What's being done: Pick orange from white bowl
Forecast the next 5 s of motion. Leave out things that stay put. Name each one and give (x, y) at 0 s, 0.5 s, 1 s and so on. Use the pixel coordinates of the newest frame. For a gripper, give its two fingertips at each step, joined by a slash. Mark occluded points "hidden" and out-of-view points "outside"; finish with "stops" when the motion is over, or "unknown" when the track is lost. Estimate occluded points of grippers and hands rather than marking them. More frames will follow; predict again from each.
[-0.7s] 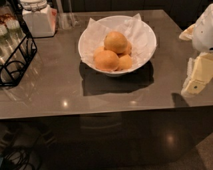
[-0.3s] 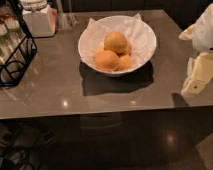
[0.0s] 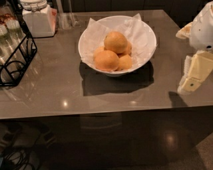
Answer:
white robot gripper: (177, 36)/(182, 92) (159, 29)/(165, 79) (149, 26)/(155, 72) (144, 25)/(150, 68) (134, 26)/(140, 64) (125, 30)/(132, 61) (122, 32)/(127, 56) (122, 33)/(124, 51) (118, 32)/(125, 54) (115, 29)/(125, 56) (112, 29)/(121, 56)

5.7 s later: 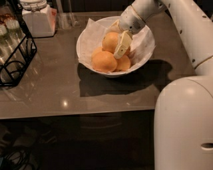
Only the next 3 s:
orange: (113, 43) (112, 43) (112, 43) (116, 35) (122, 34) (134, 38) (145, 44)
white robot gripper: (106, 33)/(116, 56) (108, 34)/(115, 56) (109, 35)/(114, 56) (113, 26)/(116, 47) (120, 24)/(120, 46) (134, 27)/(131, 52) (147, 32)/(139, 60)

